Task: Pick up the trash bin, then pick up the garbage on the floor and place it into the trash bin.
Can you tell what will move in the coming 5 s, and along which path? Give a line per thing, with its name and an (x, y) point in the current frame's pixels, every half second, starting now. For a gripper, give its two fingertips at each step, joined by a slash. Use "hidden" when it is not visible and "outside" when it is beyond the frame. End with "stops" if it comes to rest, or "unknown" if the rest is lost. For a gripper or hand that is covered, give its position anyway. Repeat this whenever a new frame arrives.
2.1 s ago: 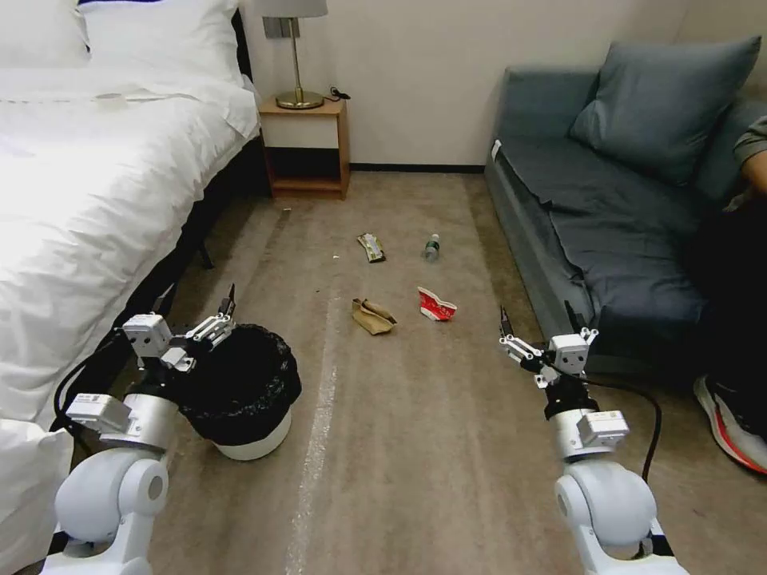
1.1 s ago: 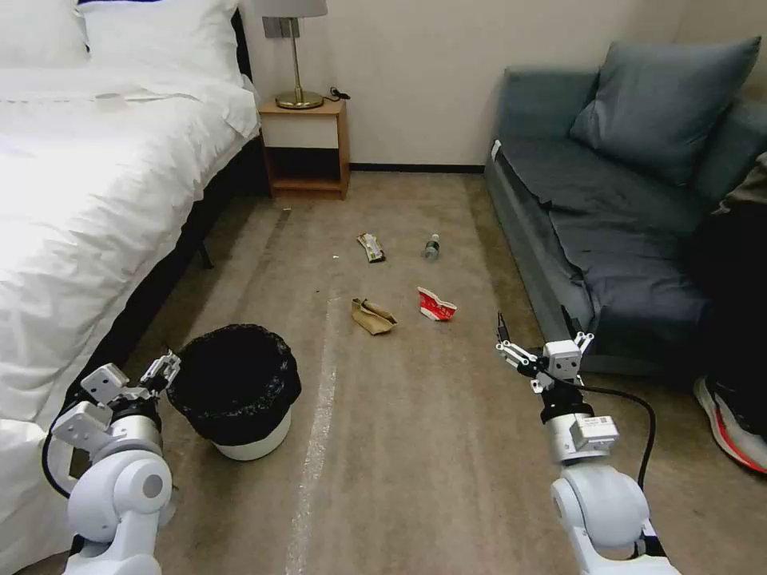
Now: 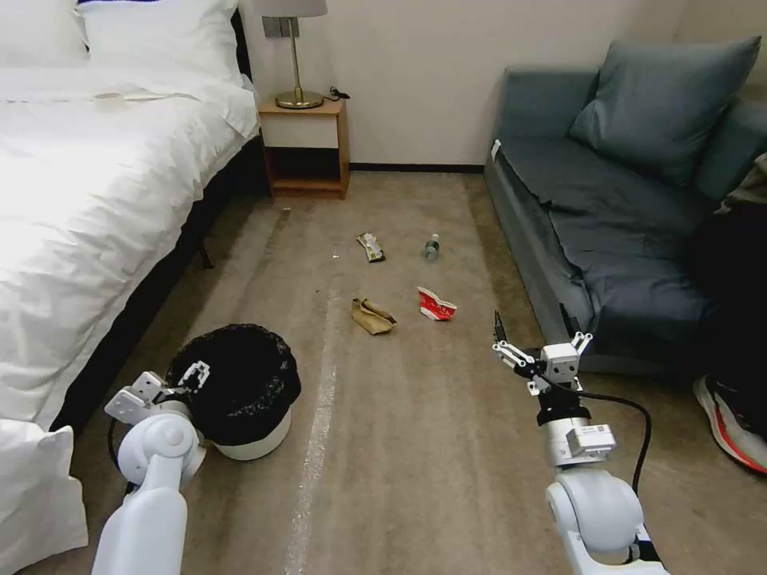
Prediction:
white trash bin with black liner: (235, 389) (236, 389) (236, 386) (223, 367) (211, 346) (204, 338) stops
red and white wrapper: (436, 305) (436, 305) (436, 305) (436, 305) (436, 305) (436, 305) (437, 309) (437, 314) (438, 319) (439, 326) (440, 332)
brown paper bag: (373, 316) (373, 316) (373, 316) (373, 316) (373, 316) (373, 316) (373, 321) (373, 326) (373, 331) (373, 338) (373, 344)
plastic bottle with green label: (431, 248) (431, 248) (431, 248) (431, 248) (431, 248) (431, 248) (432, 251) (433, 254) (433, 258) (434, 261) (436, 265)
robot's left gripper: (171, 400)/(203, 363) (176, 406)/(198, 379) (183, 396)/(188, 390) (173, 381)/(174, 380) (139, 345)/(142, 344) (131, 339)/(134, 338) stops

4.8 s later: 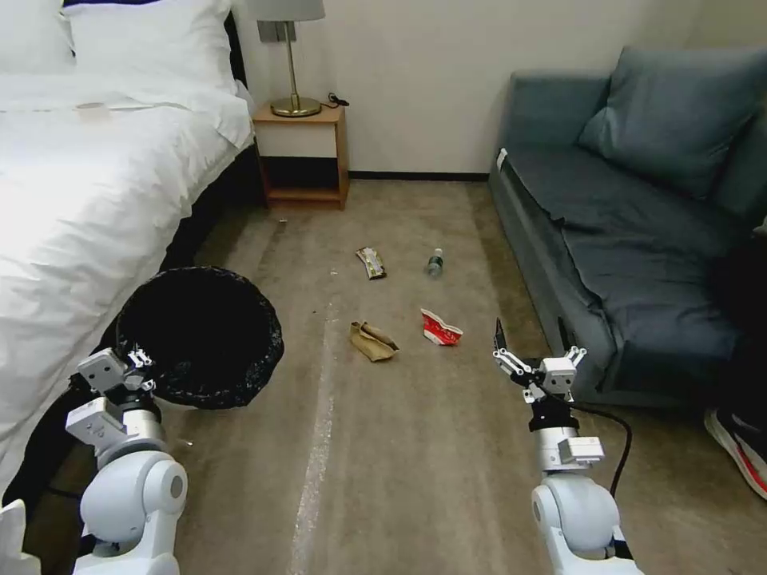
white trash bin with black liner: (199, 338) (206, 333) (205, 332) (205, 331) (205, 329) (205, 328) (206, 329) (207, 332) (212, 337) (232, 340) (249, 342)
red and white wrapper: (440, 329) (441, 335) (444, 349) (447, 364) (451, 381) (455, 398) (459, 416) (462, 433) (464, 440) stops
brown paper bag: (373, 341) (373, 347) (374, 363) (374, 380) (375, 398) (375, 416) (375, 435) (377, 452) (378, 460) stops
plastic bottle with green label: (435, 264) (436, 267) (438, 277) (440, 287) (443, 297) (446, 307) (449, 317) (451, 327) stops
robot's left gripper: (127, 341)/(130, 340) (135, 336)/(137, 335) (134, 334)/(137, 333) (132, 335)/(134, 334) (130, 336)/(132, 335) (134, 331)/(136, 330) (134, 333)/(137, 331) (136, 335)/(139, 334) (142, 338)/(145, 337) (163, 335)/(166, 334) (183, 342)/(186, 341)
robot's right gripper: (559, 320)/(499, 322) (557, 319)/(498, 321) (557, 319)/(498, 321) (553, 321)/(494, 324) (553, 321)/(494, 323) (559, 322)/(500, 323) (552, 324)/(495, 325) (542, 329)/(486, 332) (507, 335)/(459, 343) (520, 375)/(483, 394) (510, 401)/(479, 424)

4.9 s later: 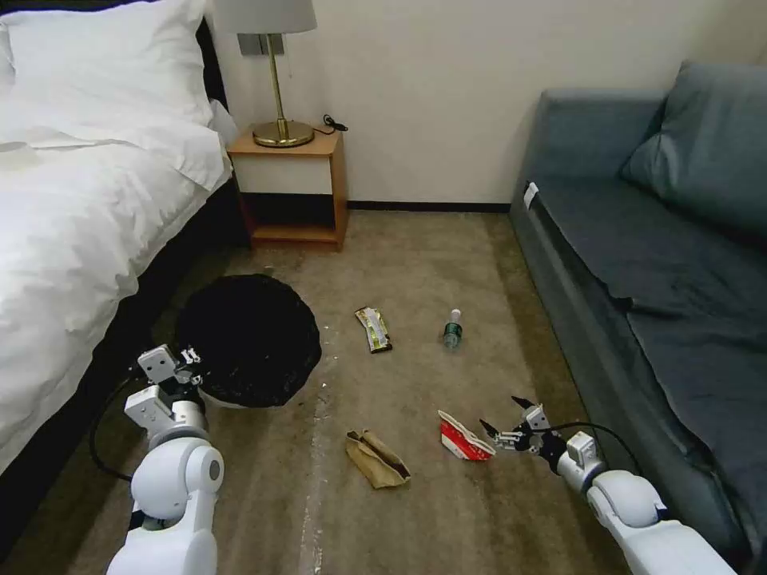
white trash bin with black liner: (248, 341) (251, 347) (254, 350) (252, 349) (254, 351) (260, 350) (264, 350) (276, 351) (282, 351) stops
red and white wrapper: (464, 440) (464, 440) (464, 440) (461, 440) (454, 438) (465, 438) (453, 339) (363, 307) (319, 317) (305, 355) (291, 385)
robot's left gripper: (182, 341)/(184, 340) (186, 344)/(189, 343) (189, 340)/(191, 339) (186, 342)/(188, 341) (189, 345)/(191, 344) (196, 343)/(198, 342) (202, 344)/(204, 343) (219, 345)/(221, 344) (222, 345)/(224, 345) (226, 346)/(228, 345) (229, 342)/(231, 342)
robot's right gripper: (514, 399)/(482, 422) (494, 414)/(467, 442) (472, 428)/(448, 455) (466, 430)/(446, 453) (453, 436)/(446, 444) (468, 428)/(468, 429) (459, 326)/(459, 326) (366, 291)/(365, 291) (299, 295)/(298, 295) (278, 320)/(278, 320) (291, 311)/(266, 327)

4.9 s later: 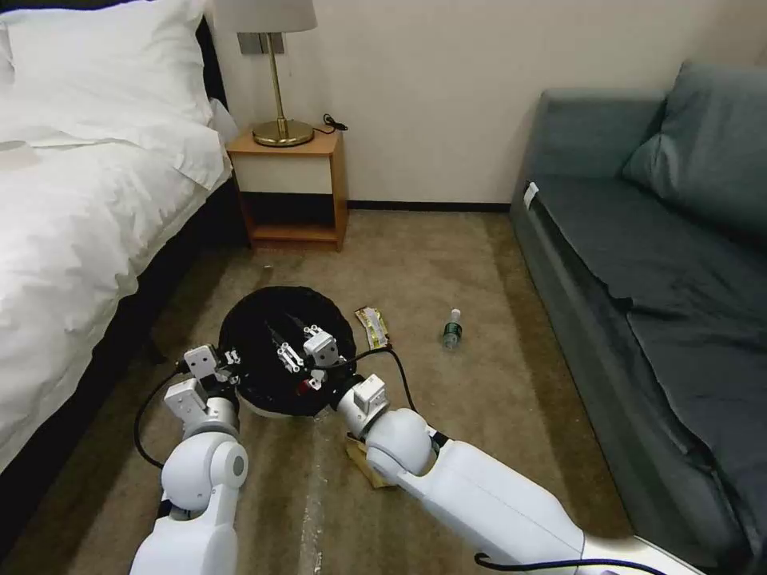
white trash bin with black liner: (288, 351) (273, 347) (259, 344) (272, 346) (279, 347) (277, 351) (273, 350) (270, 350) (267, 348) (265, 346) (275, 347)
red and white wrapper: (294, 386) (279, 383) (265, 380) (278, 381) (283, 382) (280, 386) (277, 386) (274, 386) (272, 384) (271, 381) (278, 381)
brown paper bag: (378, 460) (378, 460) (378, 460) (378, 460) (378, 460) (378, 460) (378, 460) (378, 460) (378, 460) (379, 460) (399, 368)
robot's left gripper: (228, 343)/(230, 342) (215, 343)/(217, 342) (198, 340)/(200, 339) (213, 341)/(215, 340) (220, 343)/(222, 342) (213, 347)/(215, 346) (211, 348)/(213, 347) (207, 347)/(209, 346) (206, 346)/(208, 345) (204, 344)/(206, 343) (214, 342)/(216, 341)
robot's right gripper: (287, 315)/(268, 327) (360, 274)/(316, 291) (409, 343)/(369, 355) (403, 409)/(368, 431) (383, 444)/(354, 477) (383, 440)/(355, 473) (391, 447)/(364, 476) (390, 457)/(375, 473) (383, 461)/(382, 462) (385, 458)/(385, 459) (405, 368)/(405, 368)

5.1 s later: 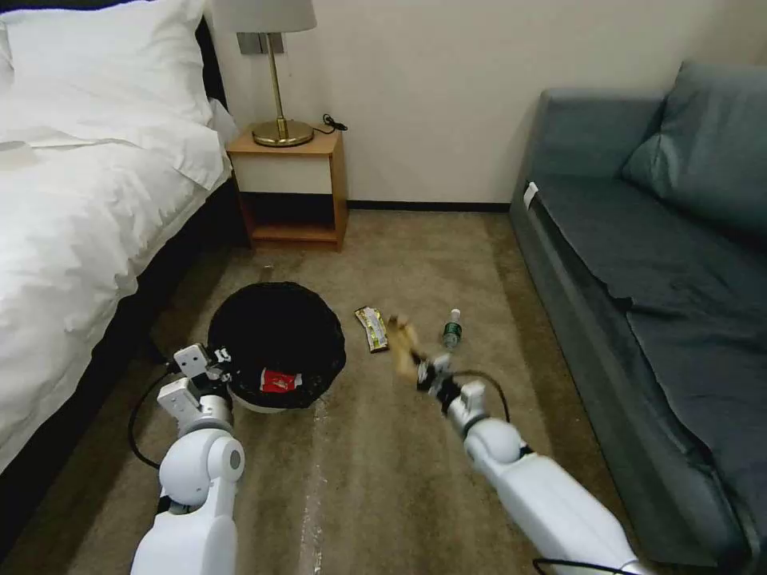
white trash bin with black liner: (277, 347) (288, 352) (292, 350) (295, 349) (297, 349) (291, 343) (282, 340) stops
red and white wrapper: (280, 381) (290, 386) (294, 384) (298, 383) (301, 383) (293, 378) (284, 377) stops
brown paper bag: (404, 346) (381, 262) (322, 295) (297, 326) (294, 357) (284, 362) (276, 360) stops
plastic bottle with green label: (453, 332) (453, 332) (453, 332) (453, 332) (453, 332) (453, 332) (453, 332) (453, 332) (453, 332) (454, 337) (456, 348)
robot's left gripper: (217, 342)/(219, 341) (228, 346)/(230, 345) (232, 344)/(234, 343) (241, 342)/(244, 341) (245, 341)/(247, 340) (230, 336)/(233, 335) (224, 331)/(226, 330) stops
robot's right gripper: (411, 353)/(411, 353) (383, 270)/(383, 270) (312, 303)/(312, 303) (308, 333)/(307, 334) (323, 324)/(298, 338) (429, 296)/(385, 300) (505, 305)/(459, 302) (518, 314)/(471, 311) (523, 316)/(476, 313) (523, 319)/(477, 315) (519, 322)/(474, 319)

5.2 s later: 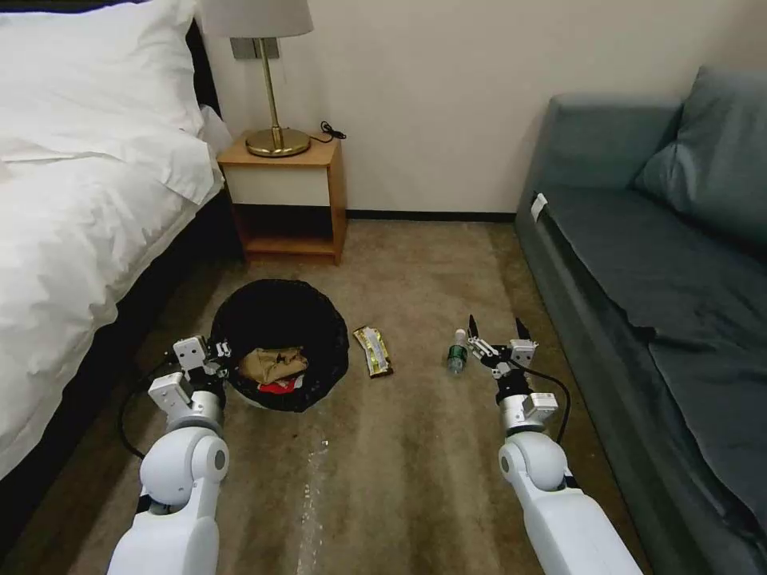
plastic bottle with green label: (457, 353) (463, 374) (468, 400) (470, 411) (470, 412) (470, 412) (470, 412) (470, 412) (470, 412) (473, 413) (477, 412)
robot's right gripper: (517, 321)/(472, 318) (510, 329)/(466, 327) (507, 338)/(463, 338) (501, 343)/(458, 346) (481, 363)/(443, 360) (491, 388)/(456, 383) (489, 396)/(453, 390) (490, 405)/(455, 395) (491, 412)/(456, 404) (485, 413)/(464, 409) (480, 409)/(472, 408)

